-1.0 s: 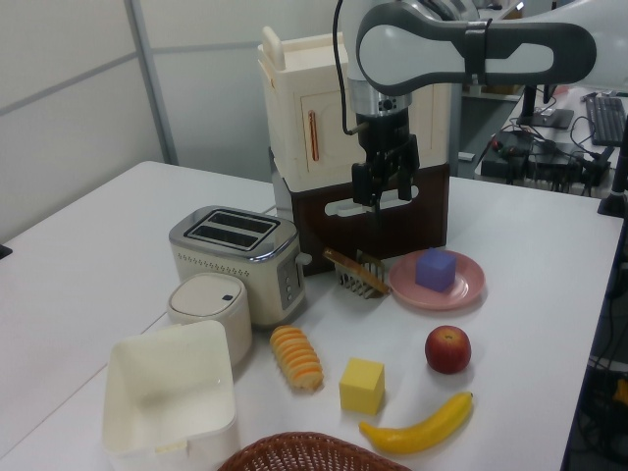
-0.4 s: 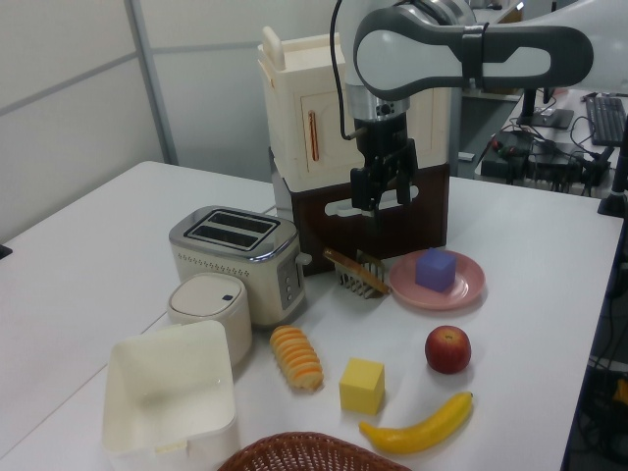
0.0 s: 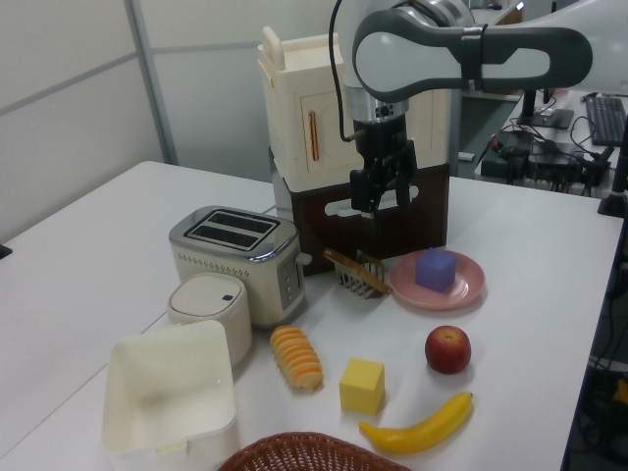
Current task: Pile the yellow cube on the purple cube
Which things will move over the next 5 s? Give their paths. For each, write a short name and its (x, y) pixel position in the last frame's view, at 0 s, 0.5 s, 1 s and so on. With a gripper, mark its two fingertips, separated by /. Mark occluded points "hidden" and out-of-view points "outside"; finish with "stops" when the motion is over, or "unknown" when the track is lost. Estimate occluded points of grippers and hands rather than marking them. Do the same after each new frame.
yellow cube: (362, 386) (362, 386) (362, 386) (362, 386) (362, 386) (362, 386) (362, 386) (363, 385) (361, 381) (371, 314) (404, 260)
gripper: (403, 206)/(374, 229) (385, 249)/(360, 276) (380, 287)/(356, 316) (381, 317)/(360, 350) (375, 343)/(355, 380) (376, 345)/(357, 384) (374, 355)/(356, 394) (369, 366)/(357, 393) (369, 366)/(356, 391) (379, 301)/(361, 322) (415, 248)/(395, 265)

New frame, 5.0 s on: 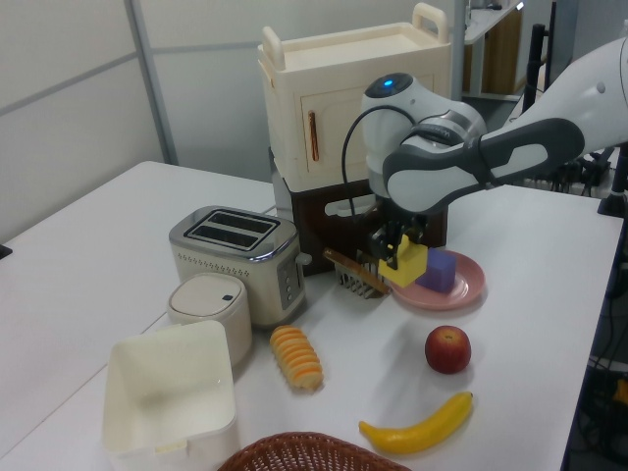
yellow cube: (403, 261) (423, 245) (431, 233) (436, 238) (438, 246) stops
gripper: (413, 249)/(394, 266) (434, 234)/(414, 249) (441, 223)/(421, 236) (447, 230)/(427, 243) (449, 238)/(430, 251) (450, 237)/(431, 250) (449, 238)/(429, 251) (453, 230)/(424, 252) (467, 191)/(435, 214) (412, 203)/(381, 229) (400, 215)/(369, 242)

